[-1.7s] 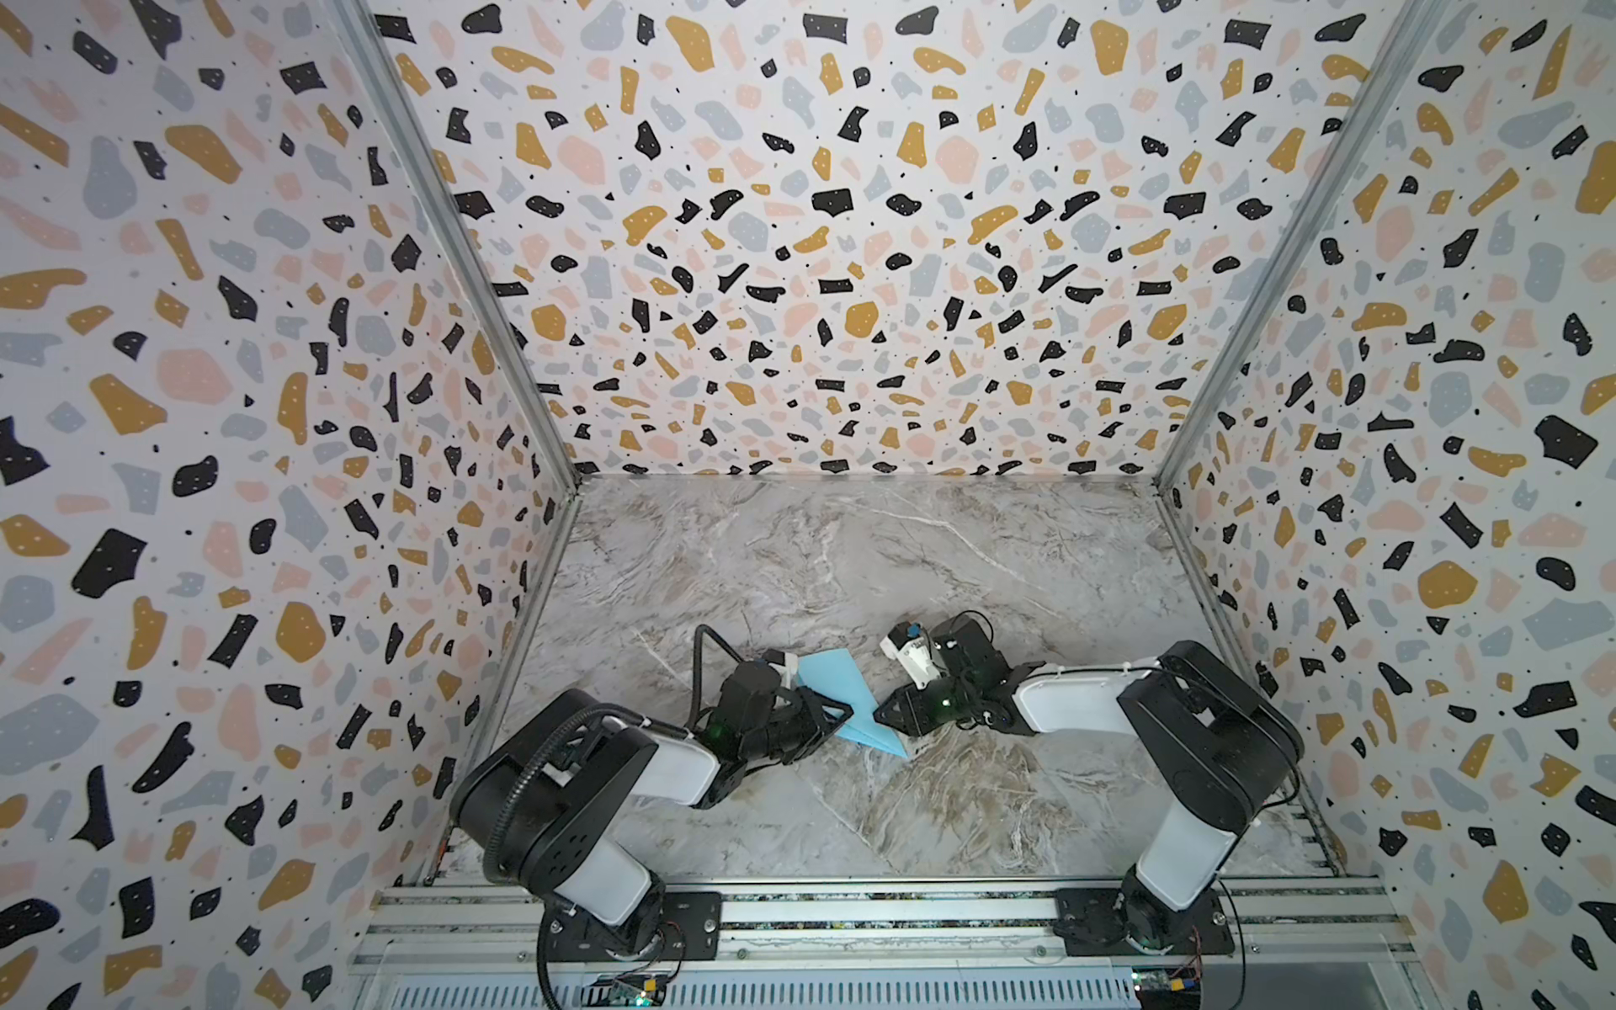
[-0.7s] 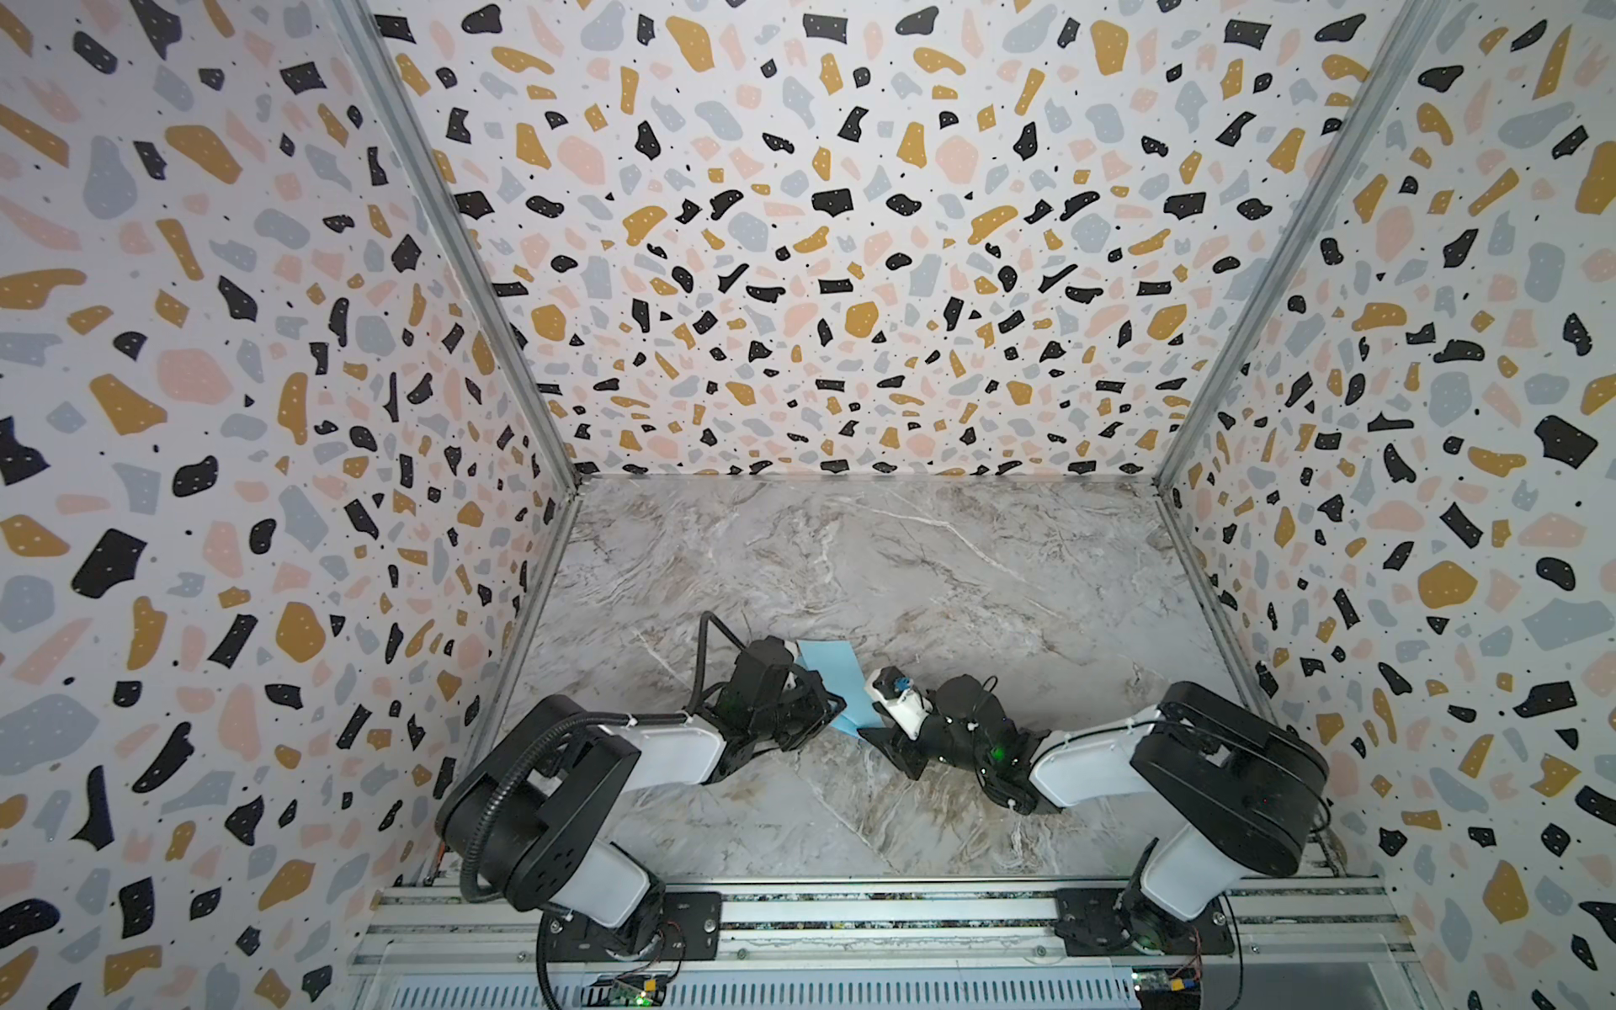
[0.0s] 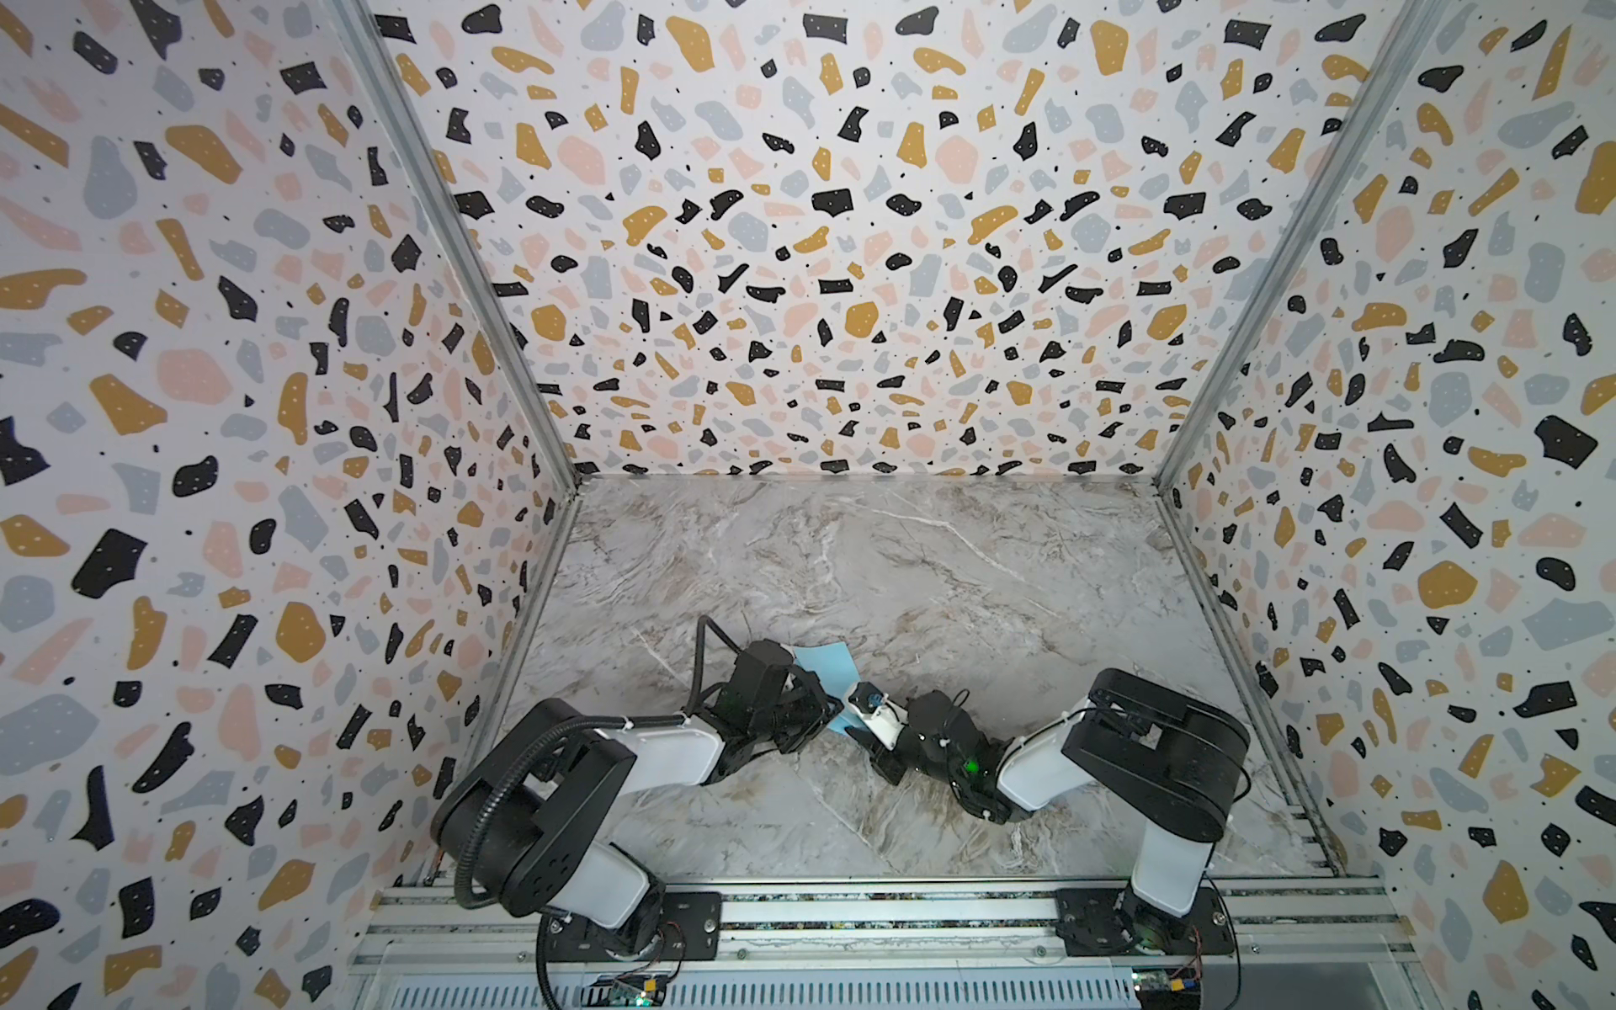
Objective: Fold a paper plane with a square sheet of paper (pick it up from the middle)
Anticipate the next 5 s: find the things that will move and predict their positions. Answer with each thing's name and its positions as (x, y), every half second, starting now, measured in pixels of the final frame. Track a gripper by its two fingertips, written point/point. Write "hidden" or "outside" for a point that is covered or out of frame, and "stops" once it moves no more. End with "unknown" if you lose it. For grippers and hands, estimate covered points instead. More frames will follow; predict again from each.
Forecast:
robot's left gripper: (842, 704)/(842, 704) (839, 702)/(840, 701) (801, 692)/(822, 670) (815, 701)/(831, 689) (826, 713)/(843, 704) stops

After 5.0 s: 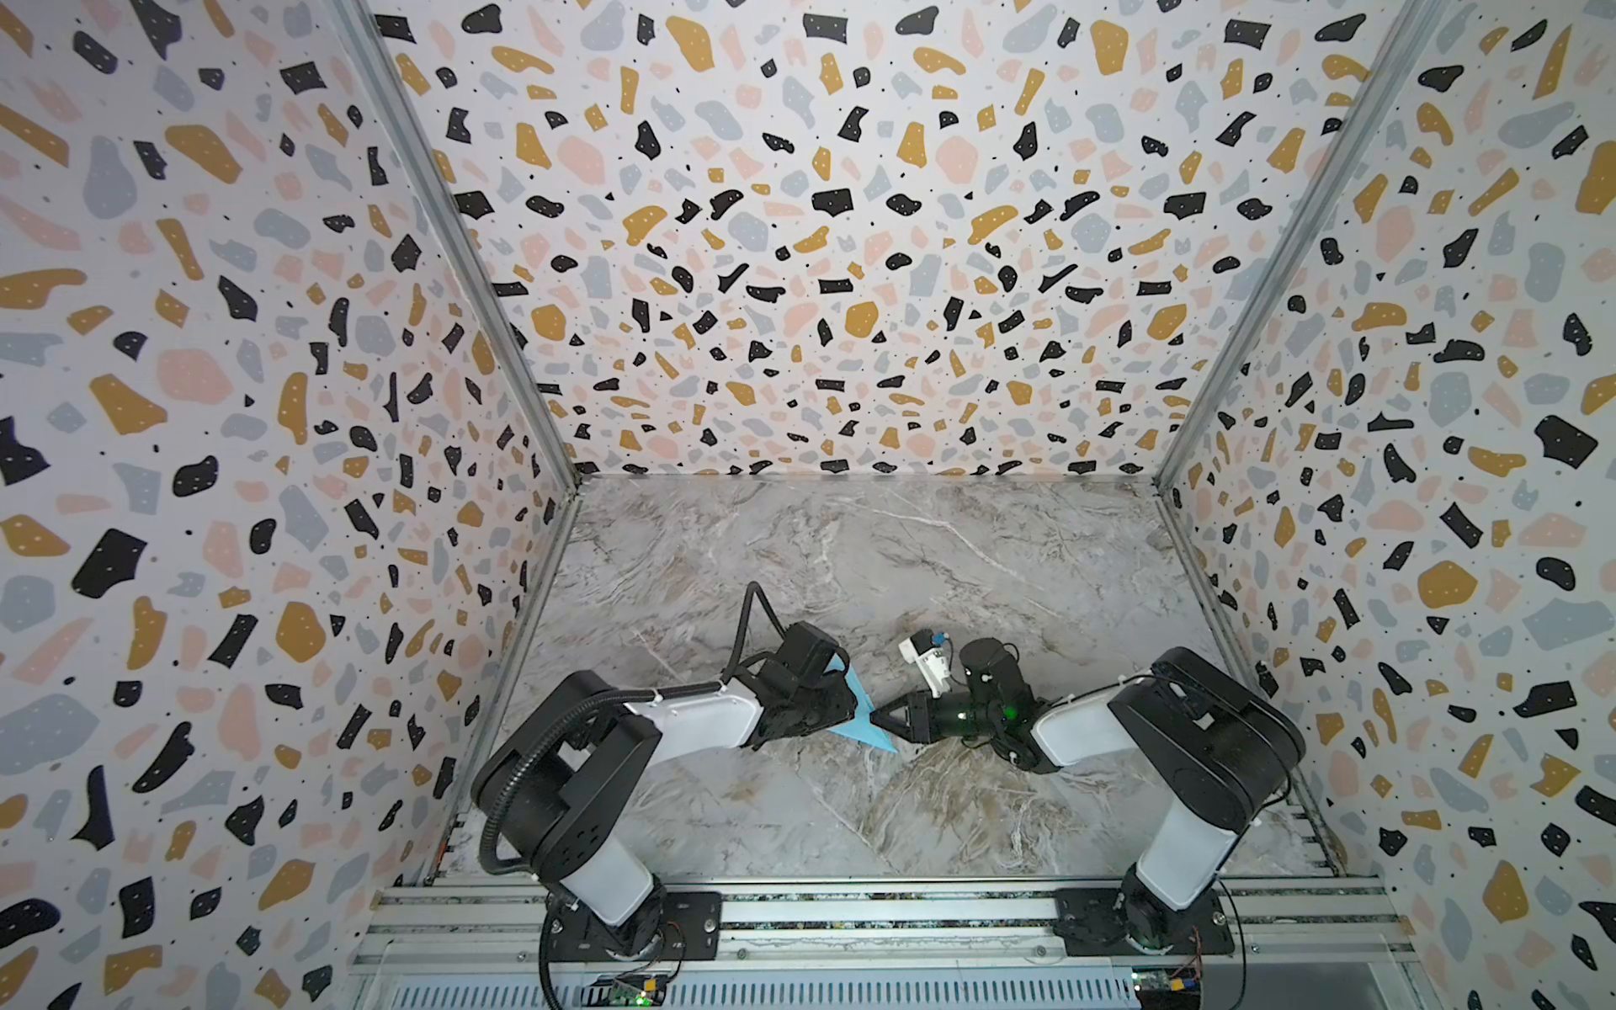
robot's left gripper: (829, 710)/(852, 702) (828, 712)/(852, 703) (828, 709)/(852, 701) (828, 709)/(849, 702) (825, 702)/(844, 697) (840, 680)/(852, 677) (837, 689)/(842, 687) stops

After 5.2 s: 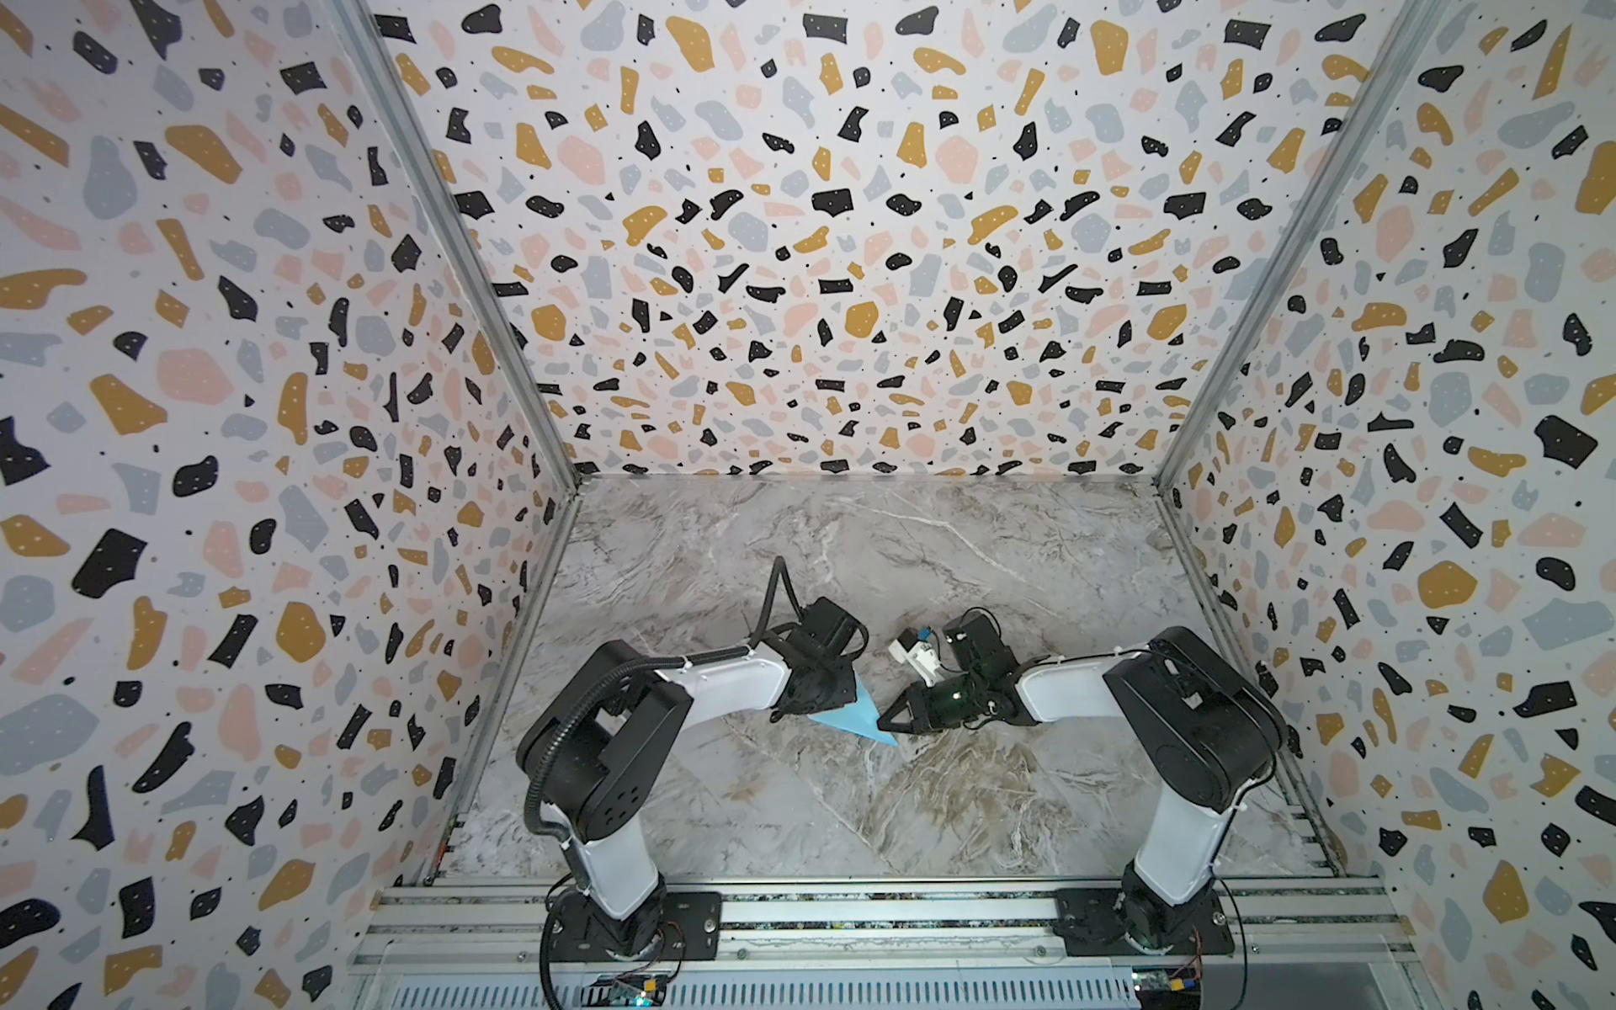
robot's left gripper: (830, 692)/(836, 691) (829, 693)/(835, 692) (829, 693)/(835, 691) (830, 693)/(836, 692) (832, 691)/(837, 690) (839, 671)/(849, 670) (857, 711)/(861, 711) (854, 708)/(857, 708) (837, 691)/(846, 691) (831, 683)/(836, 683) (824, 670)/(827, 670)

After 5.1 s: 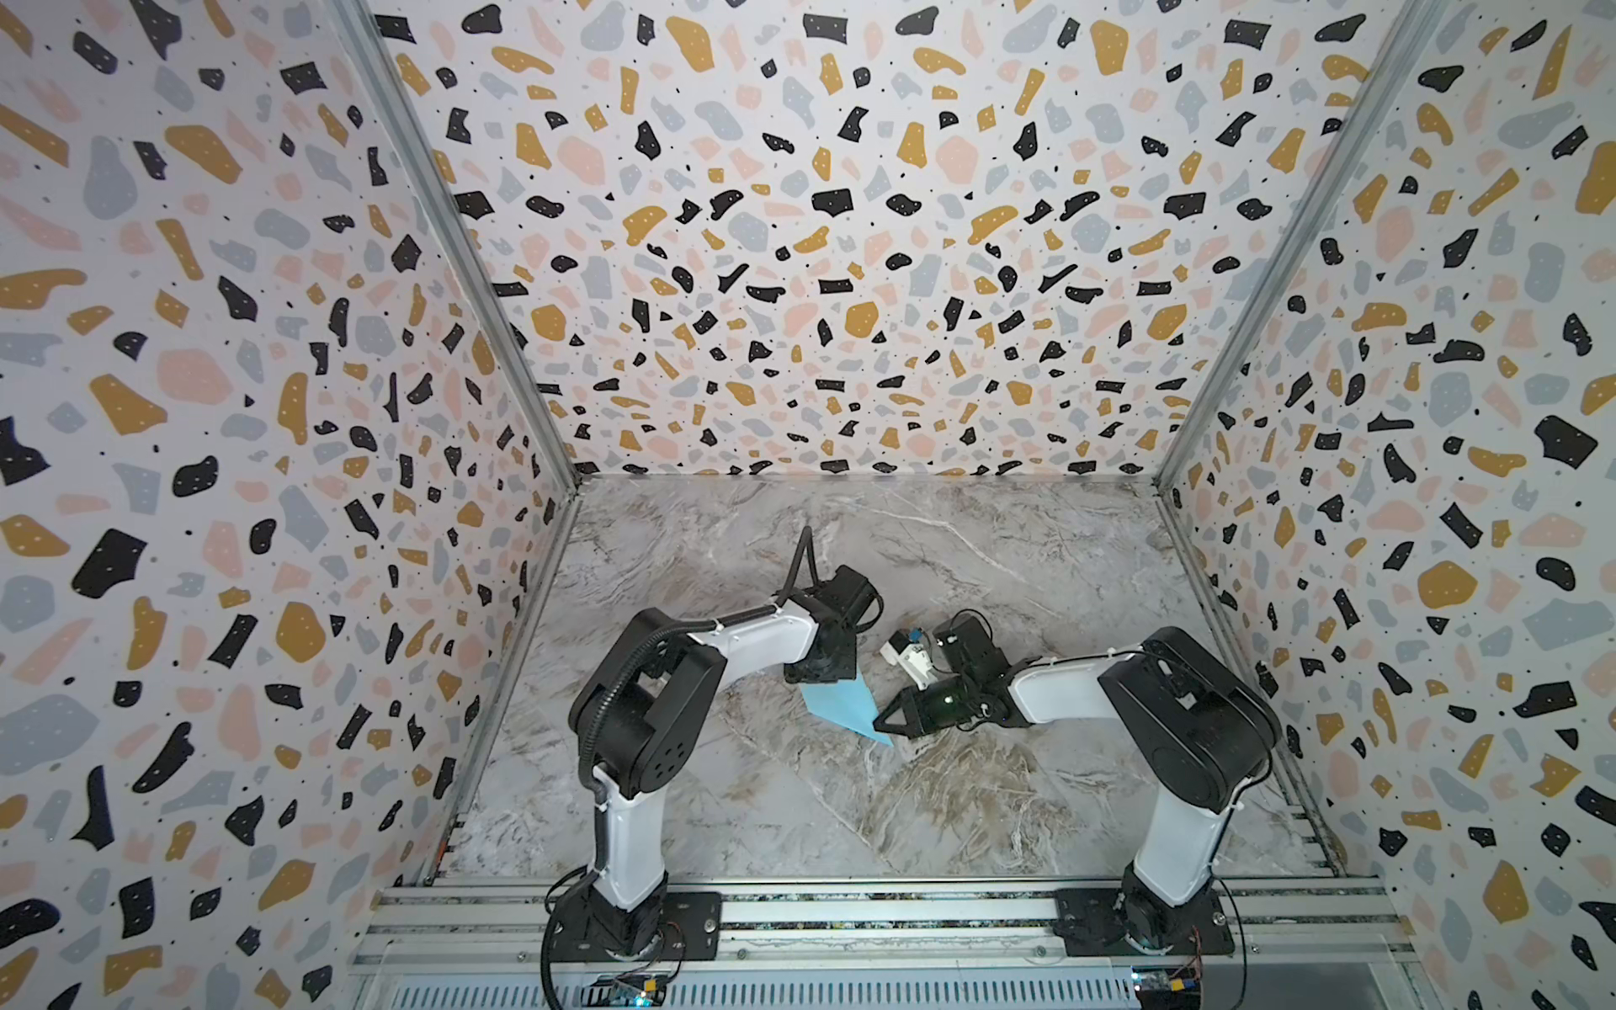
light blue paper: (838, 684) (838, 684) (838, 684) (840, 684) (843, 683) (842, 682) (841, 680) (843, 640) (845, 623) stops
robot's left gripper: (823, 667)/(824, 667) (806, 658)/(806, 658) (791, 639)/(792, 639) (769, 591)/(789, 589) (714, 621)/(774, 607) (733, 656)/(788, 639) (766, 659)/(812, 643) (818, 643)/(845, 632) (859, 638)/(872, 633) stops
robot's right gripper: (880, 725)/(880, 725) (880, 725)/(880, 725) (880, 725)/(880, 725) (881, 714)/(888, 712) (880, 676)/(898, 664) (863, 669)/(872, 661) (859, 668)/(859, 668) (866, 630)/(866, 630) (869, 621)/(869, 621) stops

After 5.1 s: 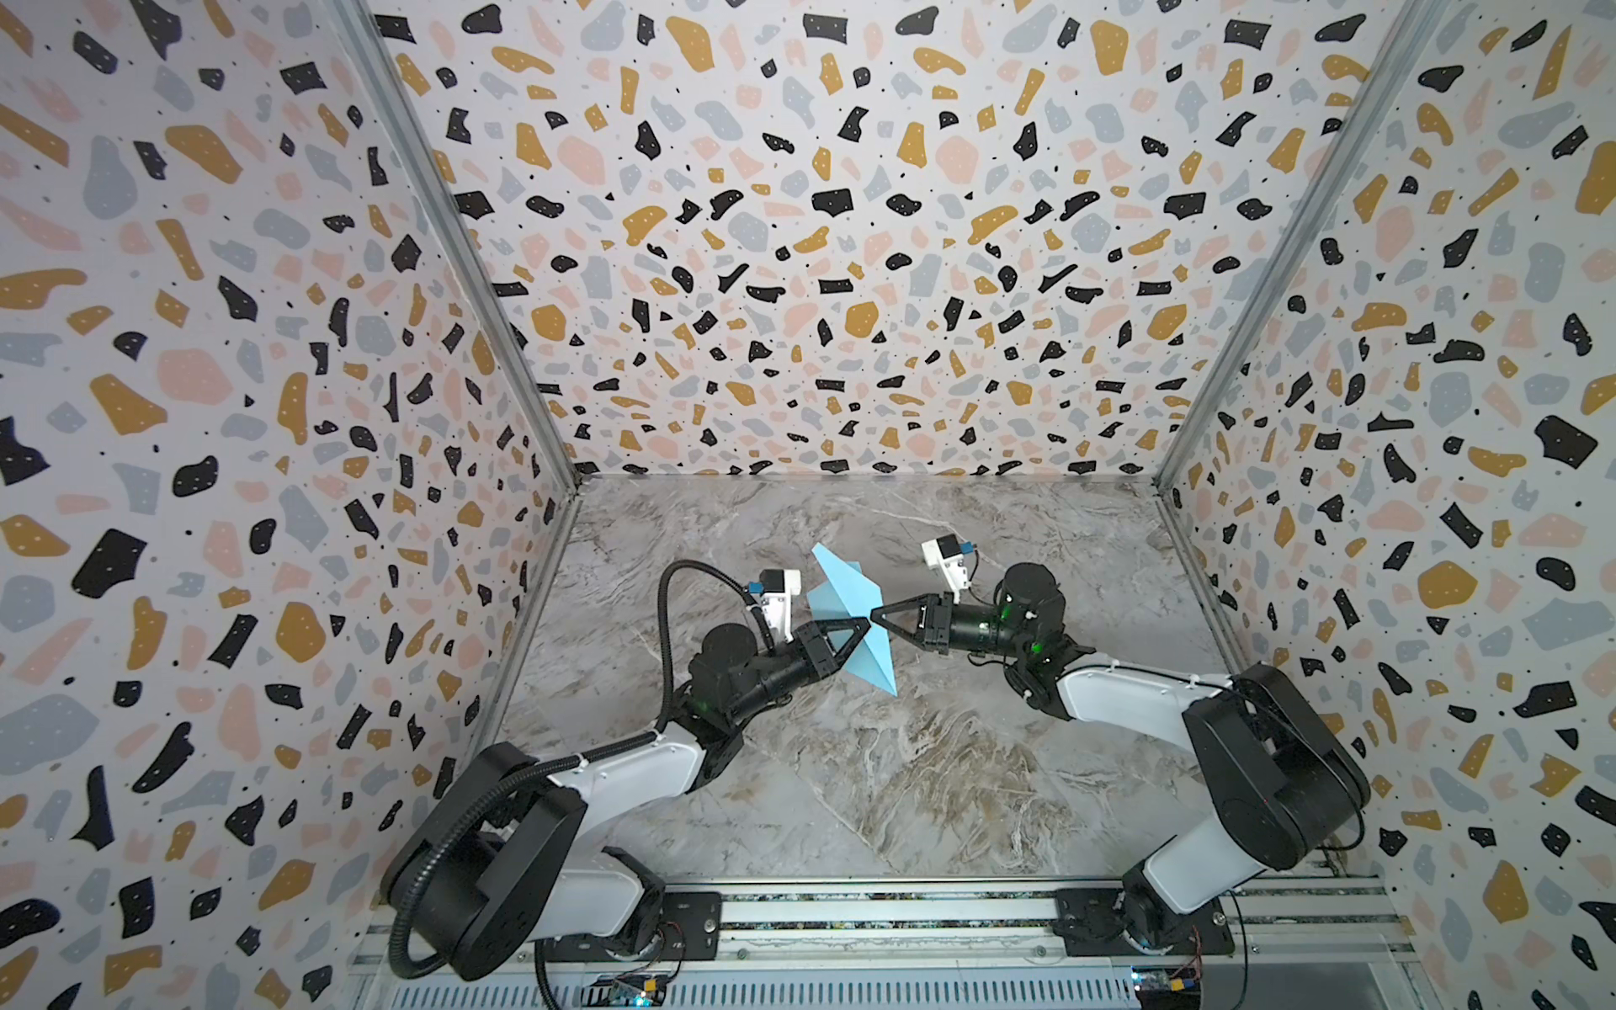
light blue paper: (851, 616) (847, 610) (829, 601) (777, 596) (816, 624) (840, 641) (846, 658) (845, 669) (842, 661) stops
robot's left gripper: (864, 627)/(867, 626) (868, 623)/(868, 623) (842, 615)/(842, 615) (795, 633)/(795, 633) (808, 661)/(809, 662) (832, 668)/(852, 677) (846, 678)/(882, 690) (759, 688)/(796, 691) (775, 672)/(798, 672) (780, 652)/(811, 653) (780, 656)/(802, 657)
robot's right gripper: (874, 620)/(874, 620) (877, 619)/(878, 620) (947, 591)/(966, 592) (1016, 591)/(1042, 594) (1013, 607)/(1038, 612) (1010, 613)/(1033, 618) (999, 616)/(1021, 623) (969, 633)/(990, 639) (961, 638)/(981, 643) (952, 645)/(972, 650) (951, 646)/(971, 651)

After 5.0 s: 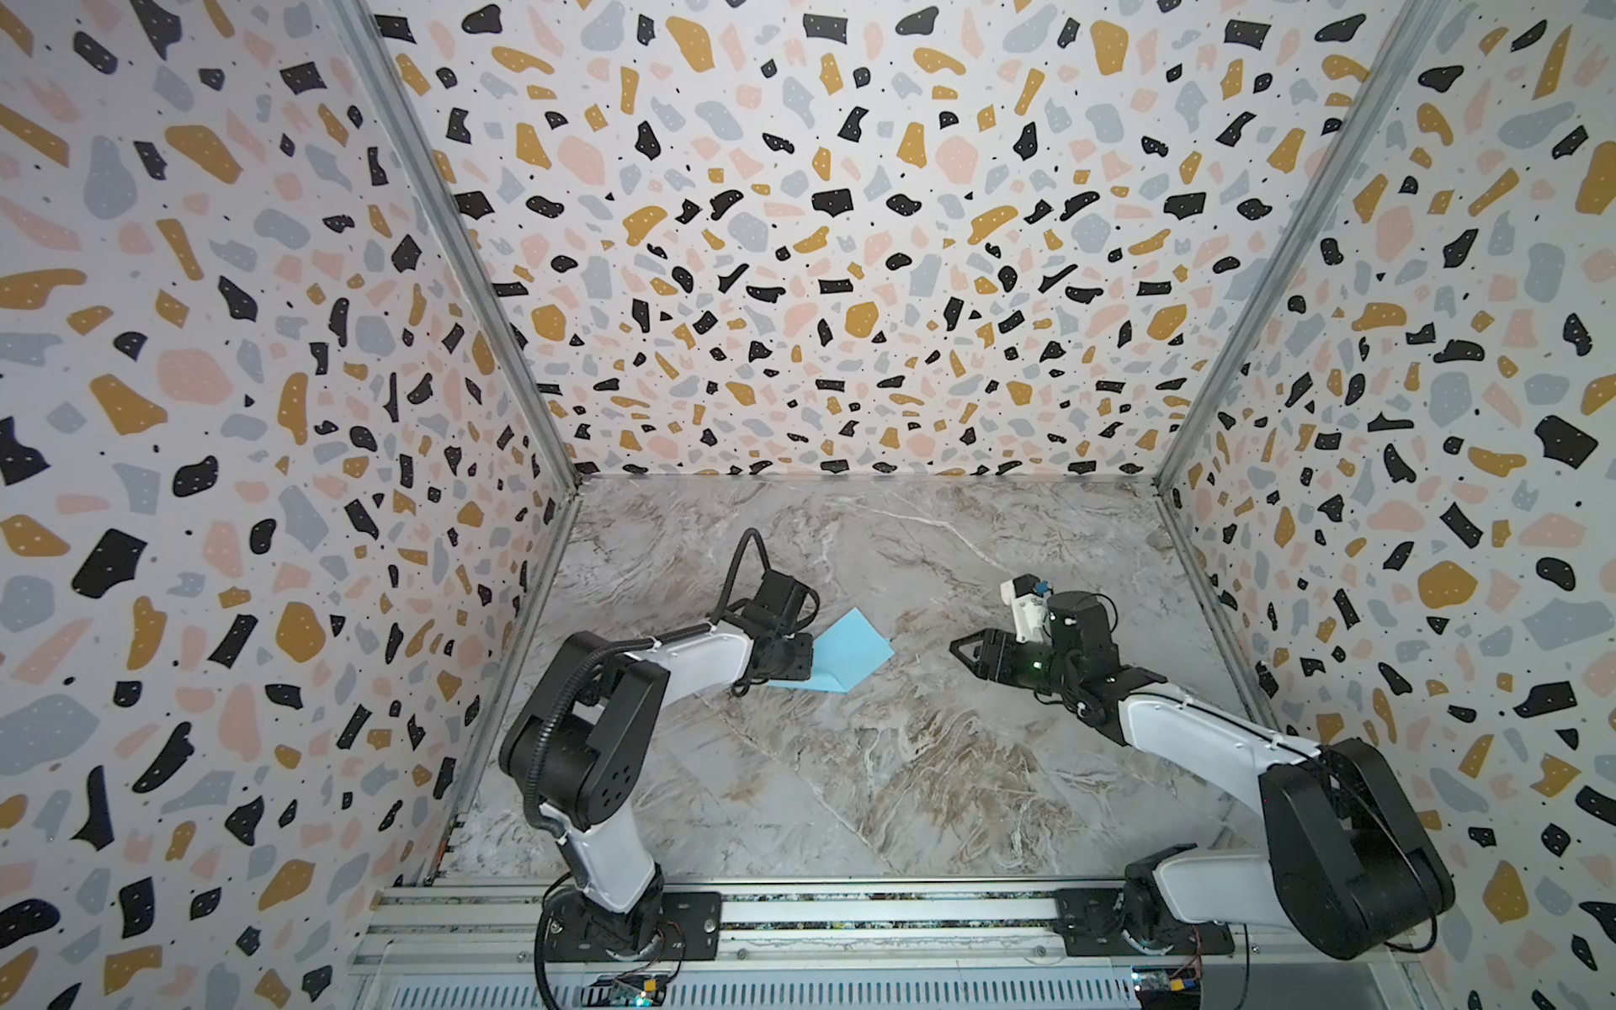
light blue paper: (836, 656) (841, 655) (848, 660) (856, 671) (874, 690) (894, 710) (895, 707) (899, 696) stops
robot's left gripper: (780, 656)/(802, 657) (783, 655)/(806, 655) (813, 669)/(830, 667) (814, 672)/(837, 669) (822, 691)/(852, 692) (868, 721)/(876, 721) stops
robot's right gripper: (951, 646)/(971, 651) (919, 660)/(938, 664) (859, 651)/(874, 652) (842, 642)/(856, 644) (875, 677)/(888, 677) (882, 682)/(895, 682) (881, 681)/(895, 682) (907, 654)/(921, 659) (933, 691)/(948, 701) (914, 712)/(925, 723) (908, 706)/(913, 712)

